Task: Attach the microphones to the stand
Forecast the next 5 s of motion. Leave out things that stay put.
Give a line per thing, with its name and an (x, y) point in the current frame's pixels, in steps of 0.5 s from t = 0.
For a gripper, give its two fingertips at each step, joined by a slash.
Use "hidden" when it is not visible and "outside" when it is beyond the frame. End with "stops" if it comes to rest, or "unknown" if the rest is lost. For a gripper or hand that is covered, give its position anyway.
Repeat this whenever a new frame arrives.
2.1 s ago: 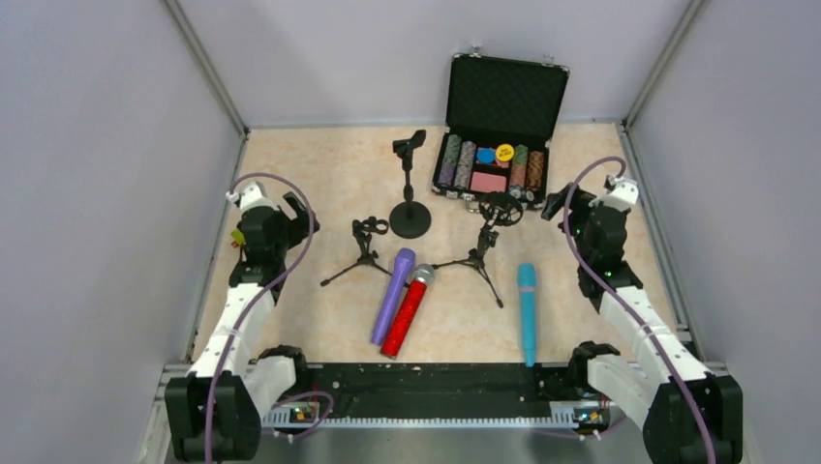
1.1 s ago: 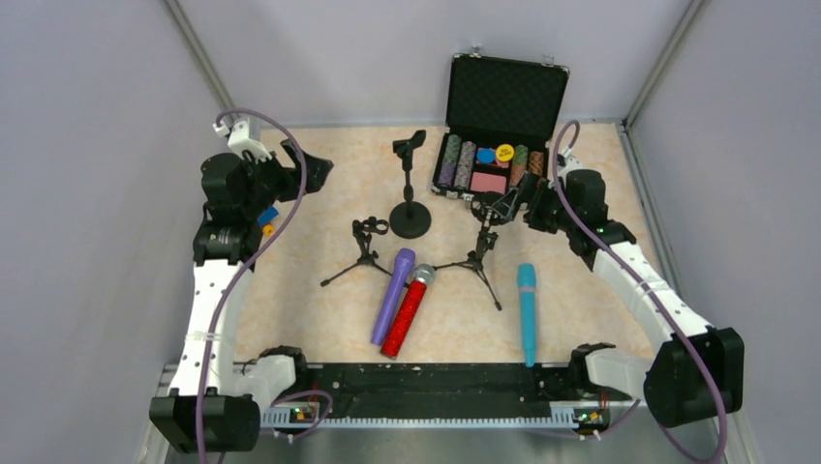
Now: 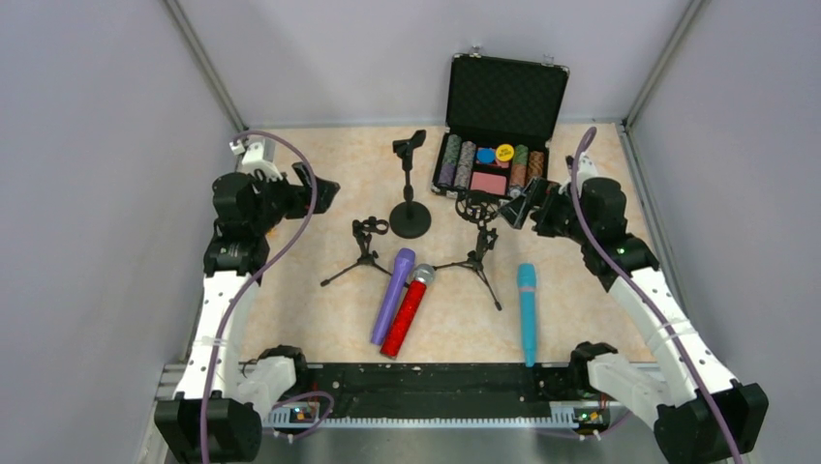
red microphone: (408, 311) (408, 311) (408, 311) (408, 311) (408, 311) (408, 311) (408, 311) (409, 311) (412, 311) (424, 309) (433, 306)
robot's left gripper: (306, 189)/(336, 184) (343, 192)/(371, 198) (379, 237)/(404, 250) (394, 260)/(421, 274) (396, 278)/(427, 294) (391, 304)/(420, 316) (387, 327)/(412, 339) (392, 336)/(409, 344) (395, 336)/(410, 344) (406, 330)/(421, 336) (415, 307)/(431, 313)
robot's right gripper: (499, 209)/(529, 214) (489, 209)/(518, 216) (485, 197)/(515, 203) (484, 199)/(515, 204) (485, 193)/(517, 198) (495, 177)/(528, 179) (494, 188)/(525, 191) stops

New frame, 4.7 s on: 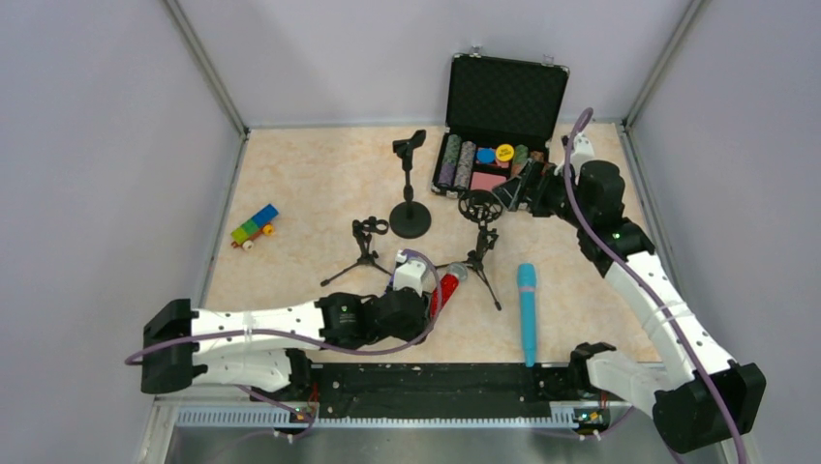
red microphone: (431, 306) (434, 306) (437, 307) (441, 309) (443, 310) (453, 316) (462, 310) (445, 285) (422, 256) (413, 241) (424, 250)
robot's left gripper: (415, 318)/(431, 324) (416, 315)/(432, 321) (414, 327)/(435, 337) (419, 319)/(445, 334) (429, 320)/(443, 328) (432, 325)/(444, 335) (455, 331)/(463, 341) (440, 286)/(446, 292) (411, 250)/(417, 257) (416, 259)/(423, 266) (426, 271)/(432, 279)
robot's right gripper: (493, 189)/(524, 191) (493, 194)/(524, 196) (493, 201)/(523, 203) (493, 201)/(523, 203) (492, 202)/(522, 204) (492, 202)/(522, 204) (491, 204)/(520, 204) (497, 197)/(524, 194) (485, 205)/(502, 198) (444, 234)/(452, 219) (419, 242)/(425, 231)

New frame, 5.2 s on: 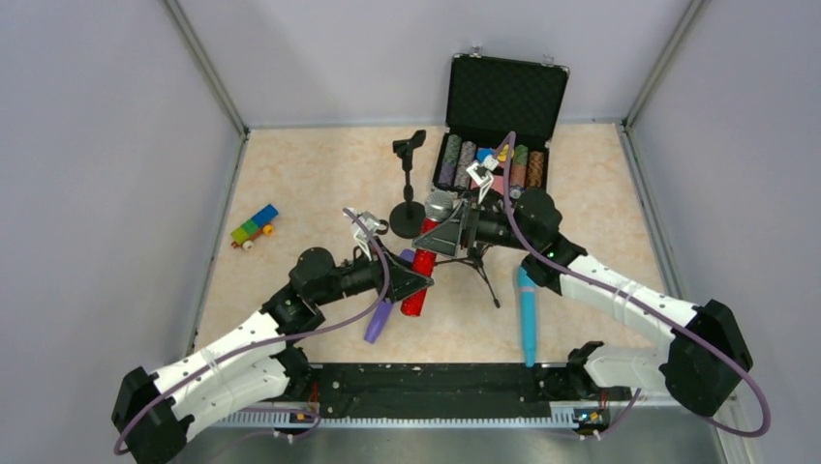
red microphone: (427, 253) (418, 244) (417, 244) (417, 244) (420, 245) (447, 237) (491, 226) (528, 222) (545, 222) stops
black tripod stand with ring shock mount: (476, 246) (476, 246) (476, 246) (476, 246) (476, 246) (476, 246) (476, 246) (476, 246) (476, 246) (477, 248) (473, 265)
robot's left gripper: (427, 271)/(433, 279) (422, 263)/(428, 270) (422, 262)/(427, 269) (421, 261)/(427, 268) (403, 251)/(421, 260) (402, 252)/(424, 257) (429, 235)/(457, 239) (465, 229)/(500, 238) (476, 231)/(495, 236) (478, 232)/(494, 238) (478, 253)/(493, 260)
robot's right gripper: (413, 242)/(419, 233) (410, 238)/(413, 230) (405, 240)/(407, 235) (405, 238)/(407, 234) (407, 239)/(412, 235) (433, 231)/(440, 227) (480, 217)/(488, 214) (516, 213)/(526, 213) (535, 212)/(547, 212) stops

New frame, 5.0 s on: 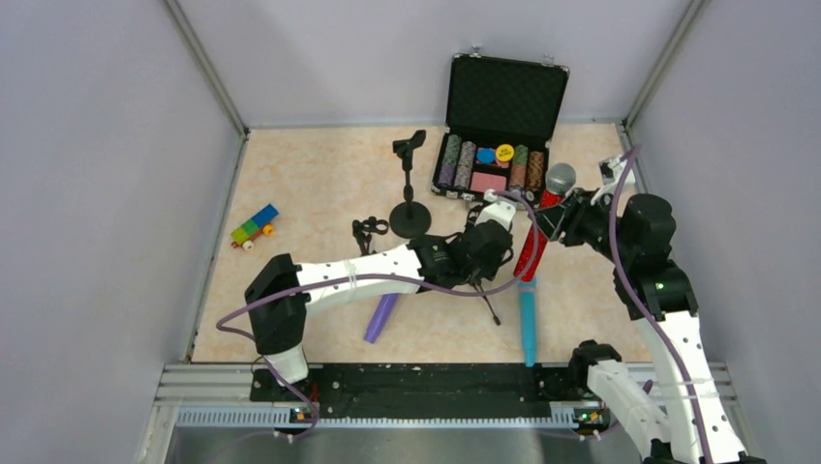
red microphone: (544, 222) (543, 215) (540, 215) (540, 215) (538, 216) (537, 216) (530, 204) (524, 192) (519, 187) (507, 187) (498, 190)
black tripod stand with ring shock mount: (473, 264) (466, 283) (467, 288) stops
robot's left gripper: (478, 251)/(494, 259) (467, 271)/(483, 280) (461, 280)/(485, 293) (451, 275)/(486, 296) (448, 260)/(487, 284) (438, 226)/(473, 240) (428, 231)/(455, 235) (428, 239)/(452, 240) (432, 243)/(457, 243) (433, 245)/(458, 244) (436, 251)/(460, 250)
robot's right gripper: (533, 211)/(545, 211) (532, 206)/(544, 205) (530, 205)/(541, 204) (529, 205)/(540, 204) (528, 205)/(539, 205) (526, 206)/(536, 205) (522, 196)/(531, 195) (513, 184)/(521, 182) (513, 177)/(522, 172) (494, 181)/(504, 175) (484, 185)/(495, 178)

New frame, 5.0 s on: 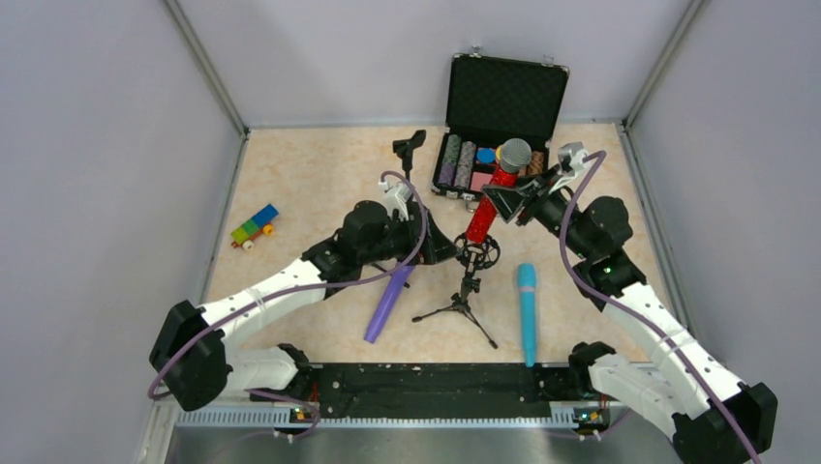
robot's left gripper: (436, 251)/(460, 250) (437, 253)/(461, 252) (436, 256)/(460, 255) (436, 257)/(460, 256) (440, 256)/(462, 253) (451, 252)/(464, 249) (457, 250)/(463, 249) (447, 253)/(463, 248) (456, 252)/(468, 249) stops

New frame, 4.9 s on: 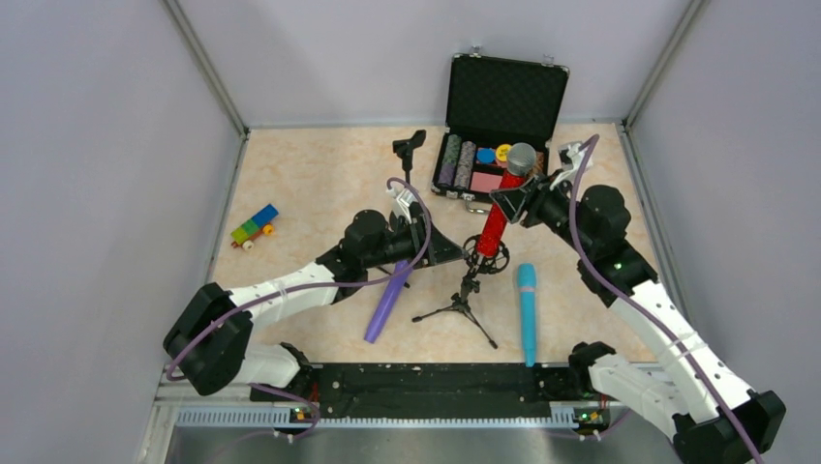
red microphone: (505, 199) (504, 197) (502, 200) (499, 202) (489, 214) (478, 223) (473, 226) (472, 227) (469, 239) stops
robot's left gripper: (455, 256)/(467, 252) (455, 256)/(467, 253) (455, 256)/(467, 253) (454, 254)/(466, 252) (448, 242)/(462, 242) (445, 242)/(459, 243) (436, 244)/(451, 244) stops
robot's right gripper: (493, 191)/(505, 188) (492, 188)/(504, 186) (490, 191)/(501, 187) (486, 196)/(496, 190) (474, 211)/(484, 202) (463, 219)/(472, 209) (460, 220)/(469, 212) (458, 222)/(467, 214) (456, 238)/(465, 229) (457, 240)/(466, 231) (450, 244)/(473, 223)

